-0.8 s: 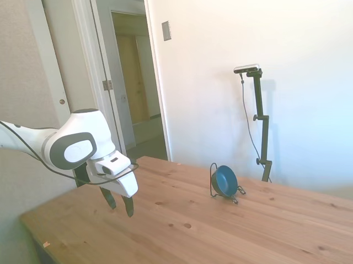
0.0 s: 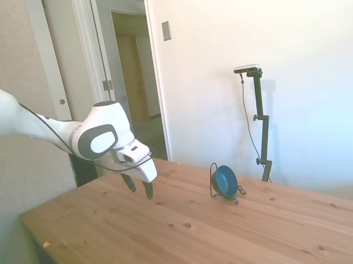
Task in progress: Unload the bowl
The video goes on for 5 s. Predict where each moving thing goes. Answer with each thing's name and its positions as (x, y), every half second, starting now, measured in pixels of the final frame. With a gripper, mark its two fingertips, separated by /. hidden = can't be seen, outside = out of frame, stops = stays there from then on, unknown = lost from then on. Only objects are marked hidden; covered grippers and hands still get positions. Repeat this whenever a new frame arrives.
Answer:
gripper: (153, 194)/(138, 188) (176, 186)/(161, 179) (191, 177)/(176, 169) (216, 171)/(199, 164) (224, 178)/(206, 173) (222, 178)/(203, 174) (222, 181)/(202, 178) (223, 180)/(203, 177) (218, 179)/(206, 176) (215, 179)/(211, 178) (216, 175)/(216, 175)

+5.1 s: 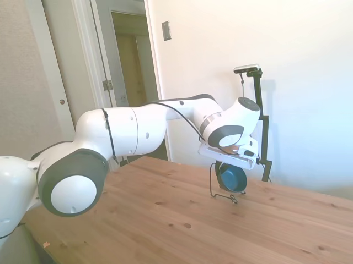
blue bowl: (232, 177) (238, 170) (211, 173) (185, 176) (174, 193) (173, 211) (174, 215) stops
gripper: (218, 174)/(218, 174) (223, 165)/(223, 165) (204, 154)/(204, 154) (168, 166)/(168, 166) (154, 200)/(154, 200) (158, 211)/(158, 211) (158, 213)/(158, 213) (162, 213)/(162, 213) (165, 215)/(165, 215) (164, 218)/(164, 218) (167, 211)/(161, 211)

